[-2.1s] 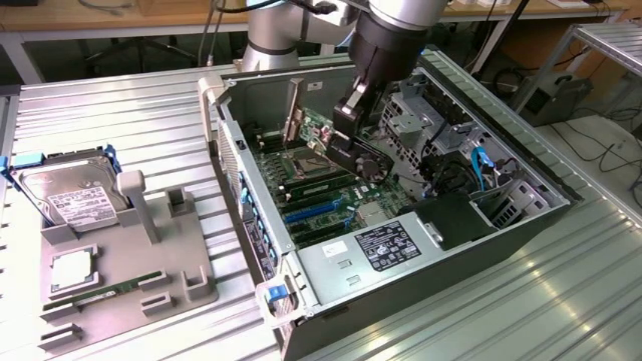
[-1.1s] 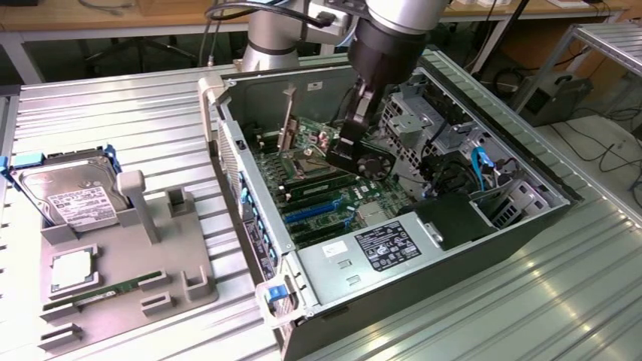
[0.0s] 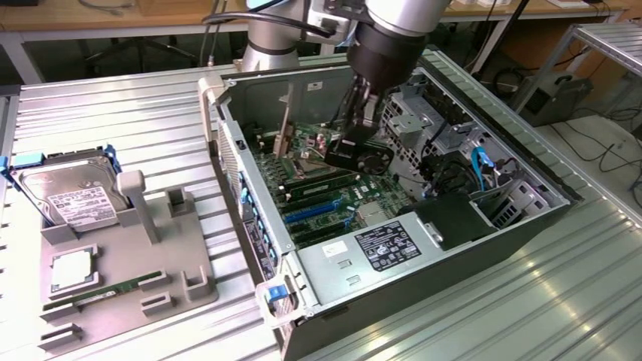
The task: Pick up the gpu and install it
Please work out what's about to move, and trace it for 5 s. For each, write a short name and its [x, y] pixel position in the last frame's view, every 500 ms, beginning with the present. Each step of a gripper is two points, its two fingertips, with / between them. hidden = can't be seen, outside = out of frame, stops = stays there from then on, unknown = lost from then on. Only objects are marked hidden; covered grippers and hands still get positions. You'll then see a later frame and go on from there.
graphics card with black fan: [334, 149] [333, 151] [332, 154] [331, 156] [330, 160] [329, 164] [328, 168] [327, 173] [325, 176] [324, 180] [322, 185]
gripper: [344, 144]/[343, 152] [343, 146]/[344, 154] [342, 148]/[344, 157] [342, 151]/[345, 159] [341, 154]/[345, 163] [341, 158]/[345, 166] [339, 161]/[344, 169] [334, 165]/[339, 173] [330, 169]/[335, 178] [329, 174]/[334, 182] [328, 179]/[332, 187]

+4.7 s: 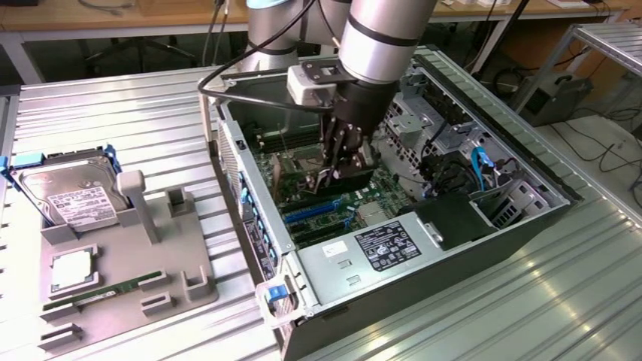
graphics card with black fan: [323, 182] [322, 187] [320, 191] [319, 194] [317, 196] stops
gripper: [329, 176]/[333, 184] [327, 181]/[332, 189] [325, 186]/[330, 194] [324, 188]/[329, 196] [321, 190]/[326, 198] [319, 191]/[324, 199] [316, 192]/[321, 200] stops

